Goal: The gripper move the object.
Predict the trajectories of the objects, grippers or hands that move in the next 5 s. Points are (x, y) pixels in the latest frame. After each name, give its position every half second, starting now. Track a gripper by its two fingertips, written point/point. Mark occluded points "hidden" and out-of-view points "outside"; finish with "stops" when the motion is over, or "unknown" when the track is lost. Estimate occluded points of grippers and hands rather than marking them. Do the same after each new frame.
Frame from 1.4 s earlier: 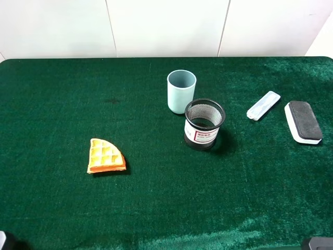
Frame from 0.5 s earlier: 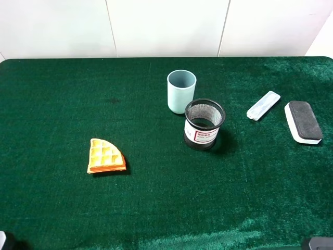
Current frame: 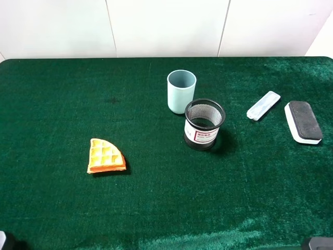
black robot gripper: outside outside outside (0, 68)/(14, 76) (38, 59)/(66, 69) (78, 49)/(121, 62) (113, 49)/(154, 59) (132, 58)/(170, 69) (145, 71)/(182, 82) (150, 77)/(183, 86) (155, 83)/(185, 90)

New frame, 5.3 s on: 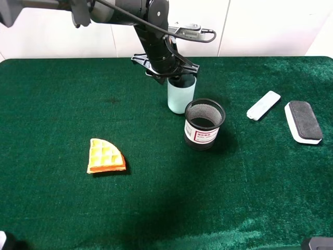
light blue cup: (182, 92) (181, 91) (180, 90) (178, 79) (169, 68) (151, 53) (122, 50) (78, 69) (45, 101) (46, 124) (47, 138)
black robot gripper: (162, 85)/(177, 89) (164, 85)/(173, 88) (166, 85)/(169, 86) (162, 74)/(166, 75) (153, 63)/(157, 64) (133, 46)/(139, 48) (102, 43)/(109, 45) (55, 63)/(63, 66) (19, 99)/(27, 103) (23, 124)/(30, 127) (27, 141)/(33, 144)

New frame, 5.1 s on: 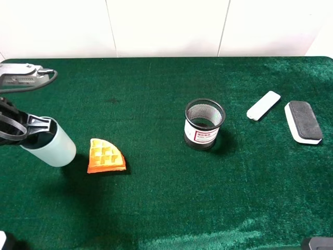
light blue cup: (48, 141) (41, 142) (38, 144) stops
black robot gripper: (28, 145)/(34, 148) (20, 146)/(26, 149) (17, 149)/(24, 152) (10, 151)/(27, 151) (0, 147)/(40, 143) (2, 127)/(46, 130) (0, 114)/(27, 116) outside outside outside outside

